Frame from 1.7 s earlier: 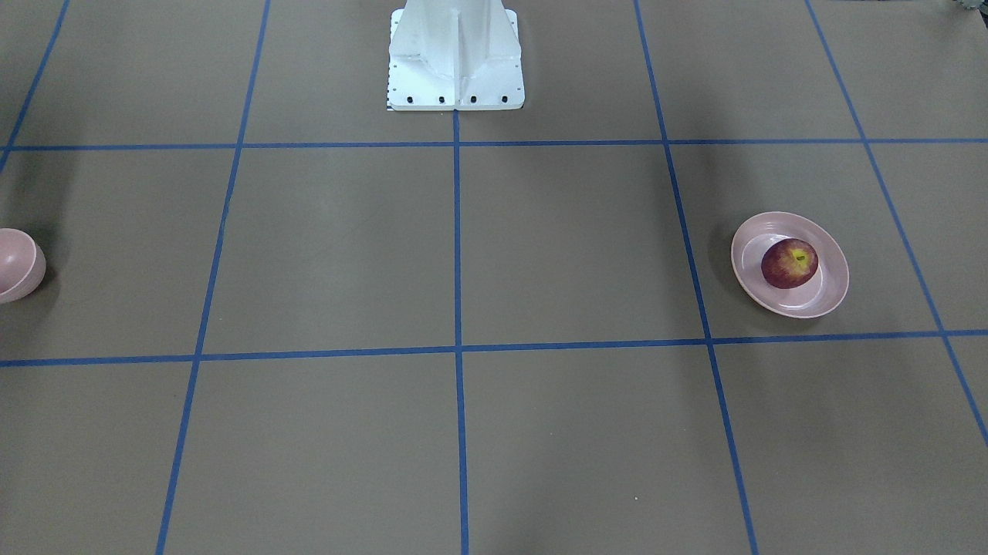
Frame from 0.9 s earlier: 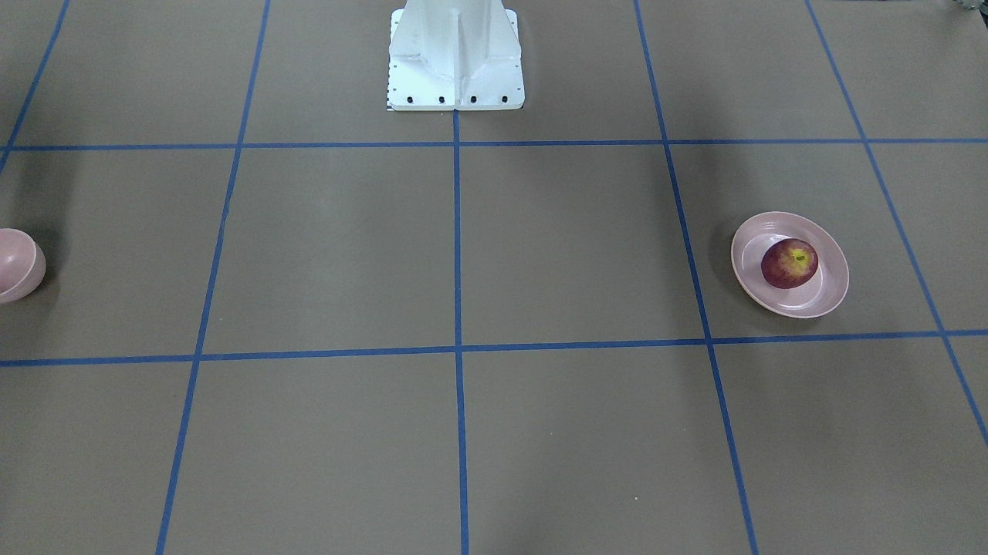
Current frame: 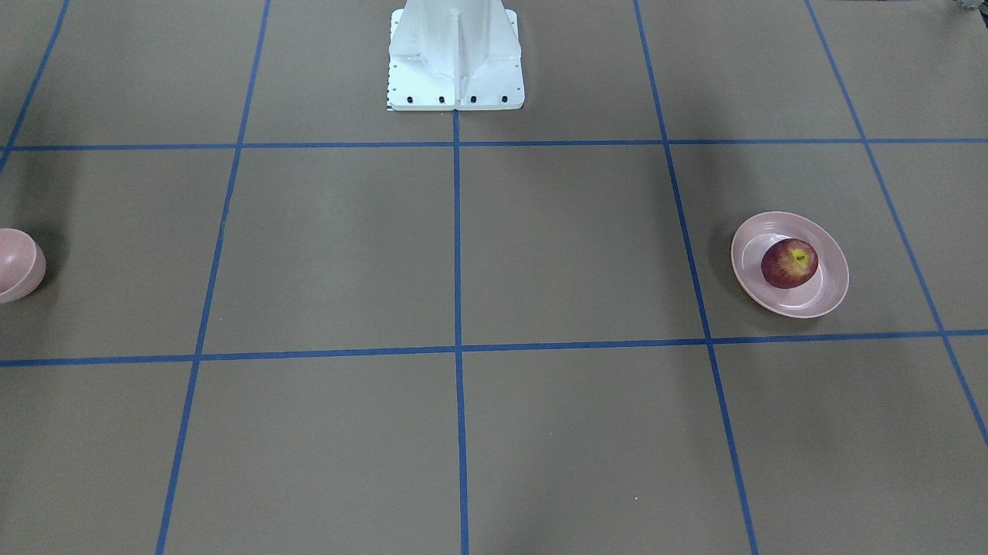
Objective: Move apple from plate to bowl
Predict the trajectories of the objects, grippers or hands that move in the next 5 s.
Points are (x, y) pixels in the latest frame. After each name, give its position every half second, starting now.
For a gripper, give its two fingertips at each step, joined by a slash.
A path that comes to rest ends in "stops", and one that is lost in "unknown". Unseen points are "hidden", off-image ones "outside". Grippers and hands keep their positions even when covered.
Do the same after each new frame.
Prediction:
small pink bowl: (5, 265) (5, 265) (5, 265) (5, 265) (5, 265) (5, 265) (5, 265) (13, 263) (20, 262) (36, 260) (82, 259)
robot's left gripper: outside outside outside outside outside outside outside outside outside outside/(948, 229) (910, 239)/(861, 244)
robot's right gripper: outside outside outside outside outside outside outside outside outside (3, 268)/(1, 268) (63, 267)/(61, 267)

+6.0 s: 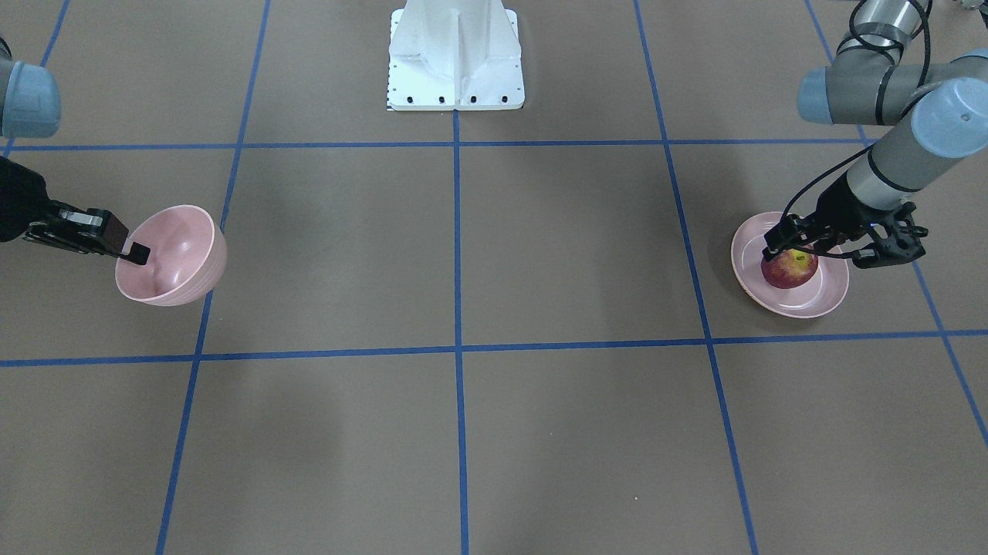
red apple: (789, 264) (789, 264) (789, 264) (789, 264) (789, 264) (789, 264) (784, 262) (779, 257) (775, 250) (767, 254) (763, 256)
small pink bowl: (171, 256) (173, 253) (174, 251) (176, 248) (206, 245) (240, 242) (296, 238) (365, 255) (433, 277) (451, 292) (463, 305)
robot's left gripper: (812, 252)/(765, 257) (816, 251)/(768, 255) (818, 251)/(770, 255) (821, 255)/(772, 260) (818, 262)/(770, 267) (811, 263)/(763, 267) (797, 260)/(757, 264) (797, 252)/(758, 253) (788, 249)/(748, 249) (777, 253)/(736, 253) (775, 254)/(734, 255)
robot's right gripper: (147, 259)/(145, 259) (149, 257)/(147, 257) (150, 255)/(148, 255) (152, 253)/(150, 253) (153, 251)/(151, 251) (206, 247)/(204, 247) (274, 243)/(272, 243) (346, 242)/(344, 243) (399, 280)/(397, 280) (419, 304)/(417, 305) (430, 307)/(428, 307)

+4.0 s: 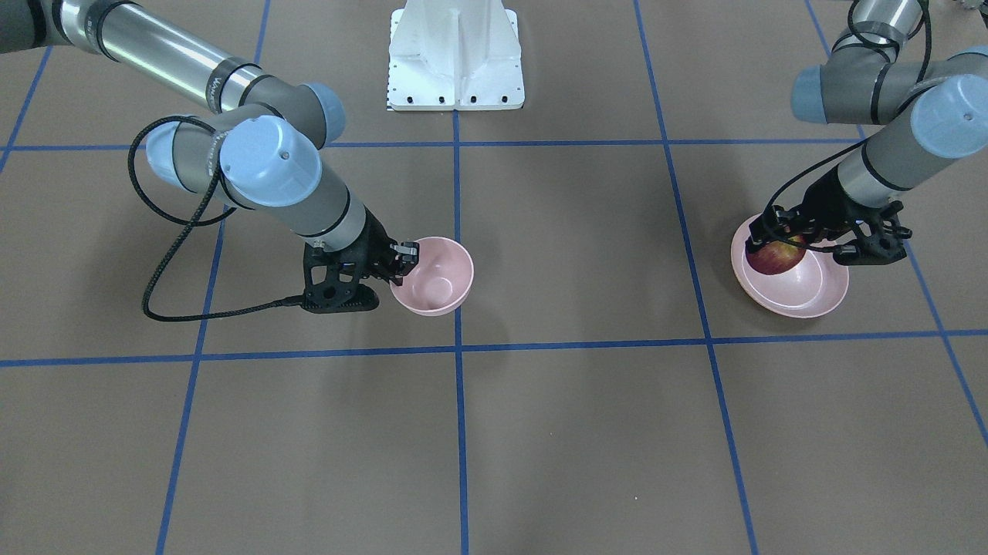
red apple: (775, 250) (768, 253) (763, 256) (734, 257) (668, 258) (590, 265) (495, 278) (468, 293) (462, 308) stops
small pink bowl: (432, 276) (450, 291) (463, 304) stops
robot's left gripper: (789, 248)/(749, 248) (777, 253)/(736, 253) (775, 254)/(734, 255) (774, 255)/(733, 255) (726, 260)/(681, 264) (592, 250)/(545, 258) (508, 263)/(461, 275) (482, 286)/(437, 298) (480, 295)/(435, 307) (489, 294)/(435, 308) (603, 254)/(541, 259)
robot's right gripper: (398, 277)/(395, 278) (418, 304)/(416, 304) (430, 307)/(428, 307) (444, 308)/(426, 309) (444, 313)/(386, 314) (338, 331)/(276, 330) (230, 347)/(166, 346) (190, 342)/(121, 344) (187, 332)/(118, 335) (165, 332)/(95, 335) (48, 312)/outside

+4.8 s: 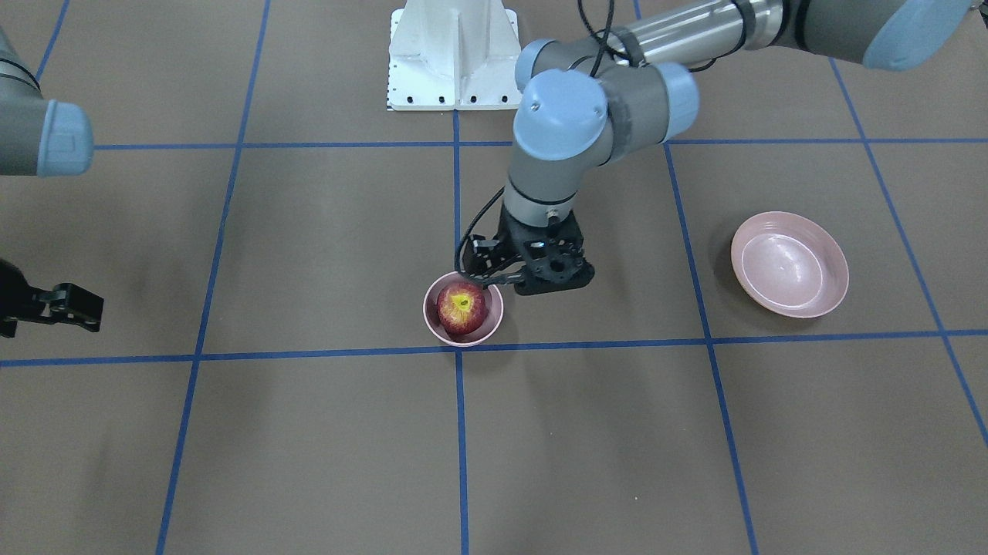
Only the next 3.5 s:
robot's left gripper: (544, 274)/(485, 282) (722, 231)/(657, 232) (883, 223)/(814, 219) outside/(938, 212) outside/(979, 199) outside outside outside
robot's right gripper: (95, 325)/(18, 331) outside outside outside outside outside outside outside

